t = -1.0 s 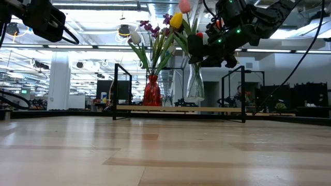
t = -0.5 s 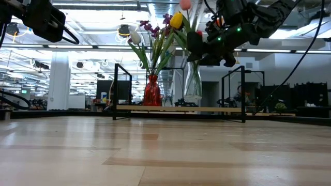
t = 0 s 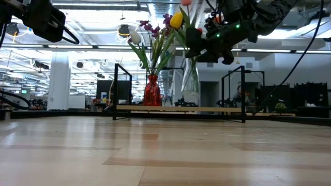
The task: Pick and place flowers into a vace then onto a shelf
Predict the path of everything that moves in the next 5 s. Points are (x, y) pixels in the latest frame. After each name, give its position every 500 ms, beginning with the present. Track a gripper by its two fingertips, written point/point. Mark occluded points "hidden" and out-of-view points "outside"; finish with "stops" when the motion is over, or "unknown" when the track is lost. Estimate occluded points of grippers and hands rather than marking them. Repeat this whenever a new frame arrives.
clear glass vase with tulips: (191, 51) (186, 55) (182, 58) stops
robot's right gripper: (186, 56)/(195, 60) (186, 55)/(194, 58) (175, 67)/(184, 69) (179, 68)/(187, 69) (178, 69)/(188, 70) (177, 69)/(189, 70) (178, 64)/(190, 65) (183, 66)/(195, 67) (194, 20)/(202, 28) outside outside

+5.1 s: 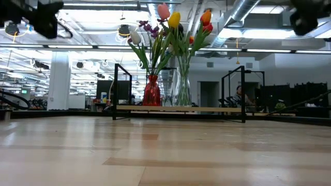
robot's left gripper: (61, 2)/outside (64, 20)/(42, 4) (65, 25)/(43, 12) stops
robot's right gripper: outside (311, 17)/(287, 34) (297, 46)/(279, 57) (282, 50)/(272, 60) stops

